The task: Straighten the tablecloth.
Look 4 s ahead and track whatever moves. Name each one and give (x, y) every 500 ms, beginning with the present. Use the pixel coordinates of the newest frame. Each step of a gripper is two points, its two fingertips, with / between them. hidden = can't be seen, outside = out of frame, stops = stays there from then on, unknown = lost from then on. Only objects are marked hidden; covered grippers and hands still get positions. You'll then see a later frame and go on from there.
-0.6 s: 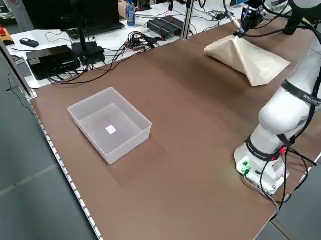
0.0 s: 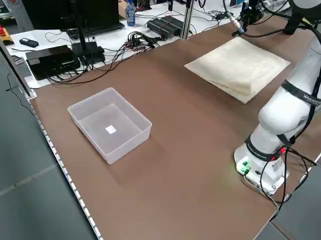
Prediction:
robot gripper: (233, 35)/(240, 36) (239, 32)/(244, 32) (245, 29)/(248, 28) (250, 26)/(252, 25) outside outside outside outside outside

